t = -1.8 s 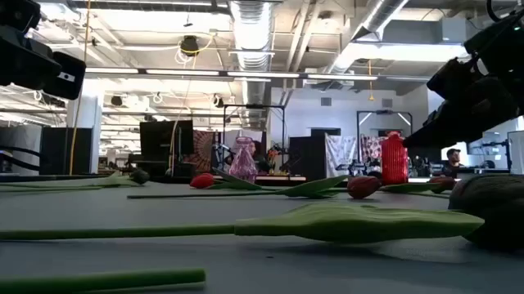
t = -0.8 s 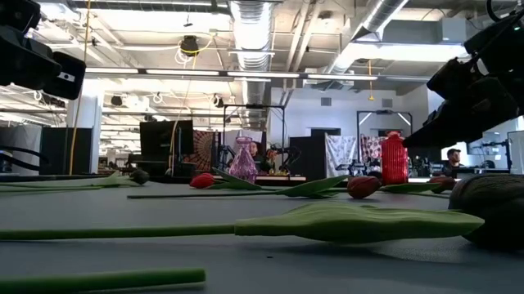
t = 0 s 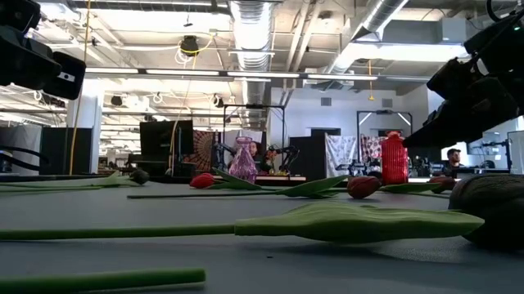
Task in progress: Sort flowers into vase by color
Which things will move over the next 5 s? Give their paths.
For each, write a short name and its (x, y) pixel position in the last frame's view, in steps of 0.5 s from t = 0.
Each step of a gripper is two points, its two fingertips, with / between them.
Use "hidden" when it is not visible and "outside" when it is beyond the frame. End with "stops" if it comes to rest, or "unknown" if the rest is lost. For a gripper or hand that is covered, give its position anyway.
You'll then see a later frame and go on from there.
red tulip with green stem: (255, 185) (255, 185) (255, 185) (255, 185) (255, 185) (255, 185) (255, 185) (255, 185) (255, 185) (236, 109) (238, 44)
robot's left gripper: (53, 70)/(53, 70) (55, 48)/(55, 48) (91, 23)/(91, 23) (120, 28)/(120, 28) (130, 28)/(130, 25) (145, 35)/(144, 26) (164, 59)/(166, 53) (171, 67)/(173, 60) stops
robot's right gripper: (402, 144)/(401, 145) (402, 144)/(401, 145) (401, 142)/(400, 143) (381, 89)/(381, 91) (338, 83)/(339, 86) (283, 133)/(287, 136) (279, 178)/(284, 178) (282, 195)/(286, 194) (282, 192)/(282, 192) (258, 120)/(258, 120) (240, 50)/(240, 50)

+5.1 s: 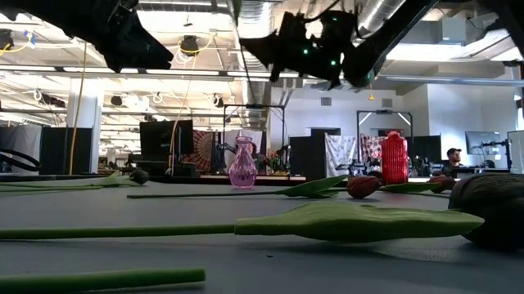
red tulip with green stem: (240, 33) (239, 55) (234, 64) (231, 75) (230, 105) (232, 101) (231, 101) stops
robot's left gripper: (171, 67)/(173, 60) (171, 67)/(173, 59) (171, 68)/(173, 61) (170, 69)/(172, 62) (170, 69)/(172, 62) (170, 70)/(170, 61) (170, 68)/(168, 57) (97, 142)/(104, 128) (33, 159)/(44, 150) (2, 164)/(13, 161) outside
robot's right gripper: (241, 39)/(241, 39) (238, 62)/(238, 62) (235, 71)/(235, 71) (232, 77)/(233, 79) (231, 74)/(233, 82) (242, 77)/(244, 85) (320, 62)/(319, 73) (348, 46)/(340, 61) (344, 88)/(334, 100) (336, 90)/(325, 102) (334, 90)/(324, 102)

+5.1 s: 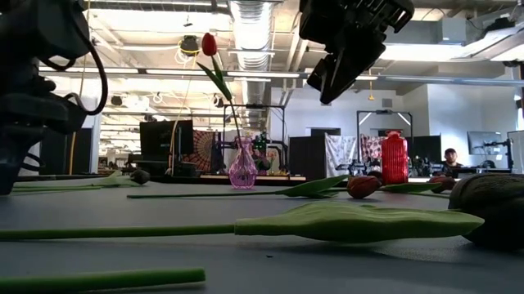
red tulip with green stem: (16, 189) (26, 194) (30, 194) (30, 194) (37, 192) (70, 170) (109, 132) (125, 107) (129, 98) (127, 99) (130, 80)
robot's left gripper: outside (17, 183)/(18, 183) (60, 159)/(60, 158) (19, 198)/(16, 200) (19, 198)/(18, 198) (112, 174)/(112, 174) (180, 100)/(180, 100) (194, 91)/(194, 91) (196, 97)/(196, 97) (195, 97)/(195, 97) (204, 87)/(205, 80)
robot's right gripper: (334, 90)/(324, 102) (333, 90)/(323, 102) (337, 88)/(327, 101) (337, 83)/(326, 97) (335, 82)/(325, 96) (320, 87)/(306, 93) (257, 55)/(247, 43) (240, 101)/(232, 87) (238, 99)/(235, 92) (239, 100)/(237, 95) (240, 107)/(239, 106)

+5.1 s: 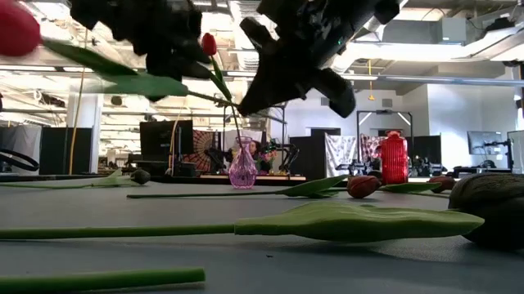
red tulip with green stem: (131, 76) hidden hidden hidden (246, 69) (246, 70) (246, 69) (245, 69) (246, 94) (247, 120) (247, 140)
robot's left gripper: (208, 75)/(209, 64) (181, 40)/(182, 30) (182, 62)/(183, 52) (182, 60)/(182, 49) stops
robot's right gripper: (244, 113)/(244, 113) (266, 15)/(265, 15) (256, 48)/(257, 48) (248, 83)/(248, 84) (246, 93)/(246, 93) (245, 92)/(245, 93) (244, 92)/(244, 92) (244, 91)/(245, 93) (244, 87)/(246, 90) (239, 85)/(242, 87) (239, 85)/(242, 87)

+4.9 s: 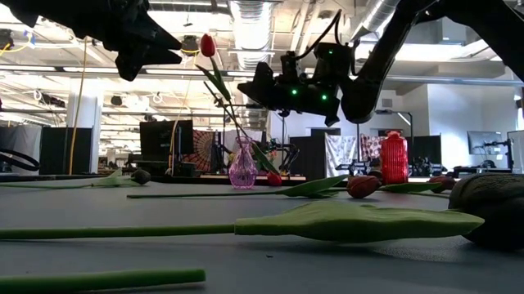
red tulip with green stem: (247, 140) (247, 140) (247, 140) (247, 140) (247, 140) (247, 140) (247, 140) (252, 134) (274, 104) (291, 84) hidden
robot's left gripper: (181, 59)/(181, 49) (178, 66)/(177, 55) (179, 70)/(181, 61) (187, 78)/(191, 69) (202, 92)/(205, 90) (210, 91)/(217, 92) (213, 87)/(218, 87) (216, 85)/(216, 85) (225, 54)/(225, 54) (227, 19)/(227, 19) outside
robot's right gripper: (239, 85)/(242, 88) (247, 89)/(250, 93) (271, 98)/(274, 101) (269, 96)/(272, 100) (269, 97)/(271, 100) (269, 97)/(272, 100) (269, 97)/(272, 100) (269, 97)/(271, 100) (285, 53)/(284, 60) (306, 9)/(303, 17) (294, 13)/(290, 21)

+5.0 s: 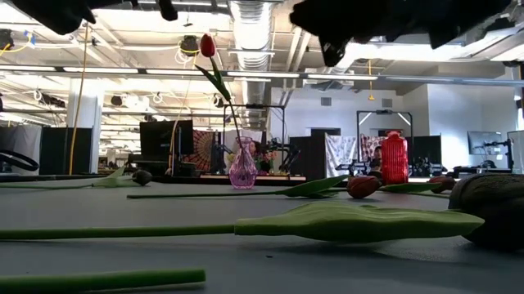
robot's left gripper: outside outside outside outside outside outside outside outside outside outside (214, 48)/(212, 37)
robot's right gripper: (294, 13)/(290, 21) (259, 20)/(258, 26) (240, 31)/(240, 35) (237, 16)/(237, 20) outside outside outside outside outside outside (266, 73)/(267, 73)

